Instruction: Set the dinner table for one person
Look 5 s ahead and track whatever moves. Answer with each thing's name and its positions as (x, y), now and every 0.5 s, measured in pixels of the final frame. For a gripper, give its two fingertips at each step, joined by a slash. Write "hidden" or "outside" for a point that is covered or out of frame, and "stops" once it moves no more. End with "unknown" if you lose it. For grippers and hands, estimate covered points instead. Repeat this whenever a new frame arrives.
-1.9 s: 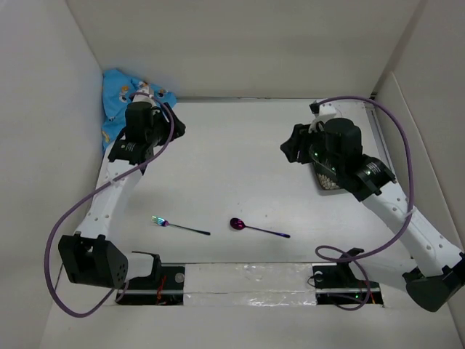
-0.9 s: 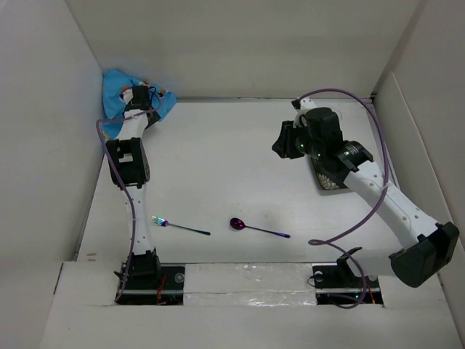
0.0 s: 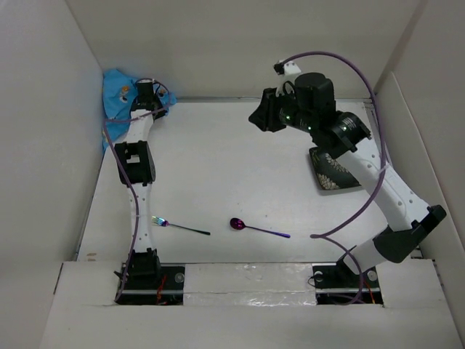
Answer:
blue patterned cloth placemat: (129, 106) (130, 106) (132, 104) (135, 107) (163, 125) (176, 135) (182, 139) (182, 138) (186, 130) (213, 133) (242, 101)
robot's left gripper: (161, 115)/(163, 114) (179, 126)/(181, 125) (104, 121)/(123, 105) (131, 121)/(132, 120) (204, 145)/(206, 145) (181, 138)/(199, 136) (200, 154)/(217, 157) (207, 148)/(209, 149) (183, 77)/(186, 77) (214, 38)/(216, 38) (248, 24)/(249, 24)
robot's right gripper: (249, 118)/(253, 116) (255, 115)/(259, 113) (256, 141)/(260, 139) (246, 135)/(249, 133) (264, 138)/(267, 137) (262, 154)/(265, 154) (265, 156)/(273, 156) (268, 159)/(276, 158) (261, 146)/(275, 146) (256, 145)/(272, 144) (264, 141)/(280, 141)

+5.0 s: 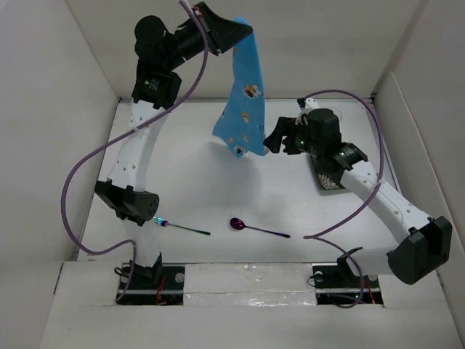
blue patterned cloth placemat: (243, 100) (186, 138) (189, 159) (189, 161) (189, 161) (189, 161) (190, 161) (188, 159) (215, 141) (231, 124) (232, 95)
robot's left gripper: (248, 24)/(249, 24) (140, 74)/(141, 74) (152, 120)/(153, 119) (126, 128)/(143, 113) (131, 147)/(133, 146) (131, 199)/(143, 188) (136, 208)/(145, 199) (136, 198)/(137, 196) (139, 114)/(141, 112) (136, 76)/(138, 75) (148, 63)/(149, 62)
robot's right gripper: (264, 141)/(280, 141) (260, 141)/(276, 141) (259, 162)/(276, 163) (260, 155)/(272, 156) (267, 153)/(271, 154) (268, 155)/(268, 155) (269, 150)/(269, 150) (270, 151)/(270, 151) (288, 118)/(288, 118) (330, 60)/(330, 60) (311, 41)/(311, 41)

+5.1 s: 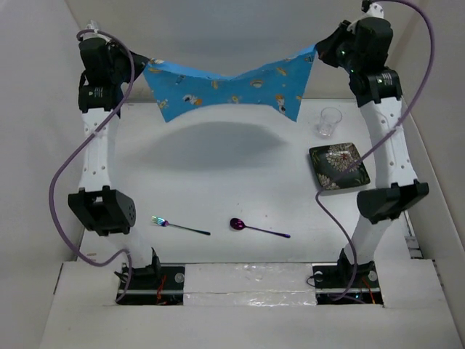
blue patterned cloth placemat: (231, 87) (228, 119) (232, 151) (235, 164) (236, 168) stops
dark square floral plate: (339, 167) (339, 167) (339, 167) (339, 167) (339, 167) (339, 167) (338, 166) (340, 165) (333, 165) (275, 148) (249, 154)
robot's left gripper: (145, 60)/(146, 58) (165, 156)/(166, 155) (166, 189)/(168, 188) (164, 199)/(166, 198) (160, 201)/(168, 194) (184, 150)/(186, 149) (198, 160)/(203, 158) (199, 160)/(203, 159) (198, 159)/(203, 157) (190, 128)/(200, 126) (188, 136)/(198, 133)
robot's right gripper: (317, 43)/(317, 43) (298, 146)/(298, 146) (305, 175)/(305, 175) (312, 194)/(312, 194) (309, 195)/(316, 197) (336, 175)/(346, 187) (338, 181)/(341, 194) (340, 182)/(340, 183) (351, 184)/(351, 184) (284, 159)/(284, 159) (257, 163)/(257, 163)

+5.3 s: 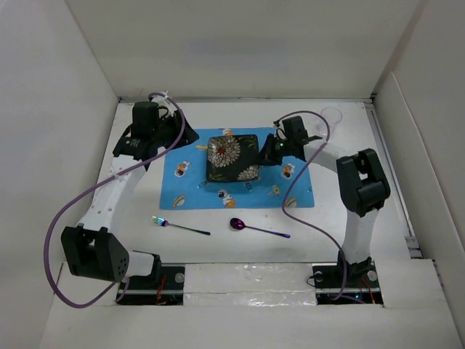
clear drinking glass: (329, 122) (329, 122) (329, 122) (329, 123) (329, 123) (323, 124) (309, 125) (295, 125) (291, 130) stops
robot's left gripper: (188, 138)/(198, 136) (188, 140)/(198, 137) (187, 140)/(197, 138) (196, 141)/(199, 141) (207, 133)/(218, 136) (210, 134)/(221, 137) (212, 134)/(222, 137) (209, 135)/(220, 138) (207, 135)/(218, 138) (207, 134)/(213, 135) (206, 118)/(211, 119)
robot's right gripper: (252, 163)/(252, 163) (248, 165)/(252, 167) (256, 167)/(262, 170) (345, 102)/(347, 103) (340, 123)/(345, 126) (335, 114)/(335, 114) (301, 117)/(301, 117) (304, 124)/(304, 124) (304, 127)/(305, 127) (307, 125)/(311, 126) (268, 170)/(273, 169)

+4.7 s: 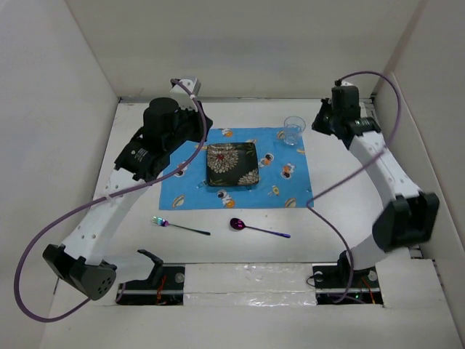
purple metal spoon: (259, 228) (259, 228) (259, 228) (257, 231) (253, 237) (256, 214) (264, 186) (270, 163) stops
robot's left gripper: (211, 120)/(213, 121) (200, 102)/(207, 103) (182, 73)/(191, 74) (179, 77)/(188, 78) (182, 86)/(191, 86) (191, 109)/(203, 109) (192, 126)/(204, 127) (195, 125)/(208, 126) (188, 124)/(191, 123) (183, 214)/(186, 211) (180, 236)/(187, 225)
robot's right gripper: (312, 124)/(312, 124) (261, 215)/(275, 209) (255, 234)/(268, 225) (249, 231)/(257, 225) (248, 234)/(248, 234) (262, 170)/(262, 170) (272, 156)/(272, 156) (271, 157)/(274, 157) (262, 154)/(262, 154) (249, 206)/(249, 206) (257, 203)/(257, 203)

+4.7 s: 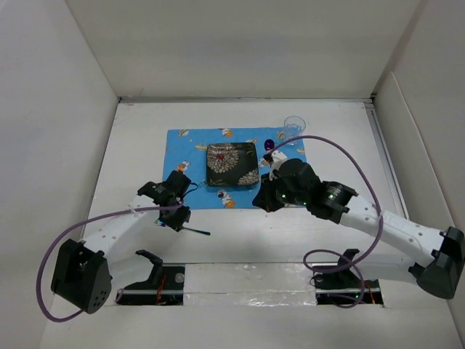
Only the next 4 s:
iridescent metal fork: (180, 226) (183, 225) (191, 225) (189, 199) (184, 160) (191, 159) (193, 165) stops
robot's left gripper: (182, 227)/(186, 222) (183, 232)/(188, 224) (196, 240)/(198, 239) (192, 185)/(194, 183) (184, 158)/(186, 158) (192, 160)/(194, 160) (193, 169)/(195, 169) (190, 171)/(196, 171) (190, 141)/(197, 141)
robot's right gripper: (252, 203)/(252, 203) (261, 204)/(261, 204) (271, 189)/(271, 189) (274, 187)/(274, 187) (286, 180)/(286, 180) (292, 182)/(292, 182) (294, 182)/(294, 182) (294, 181)/(294, 181) (292, 165)/(292, 165)

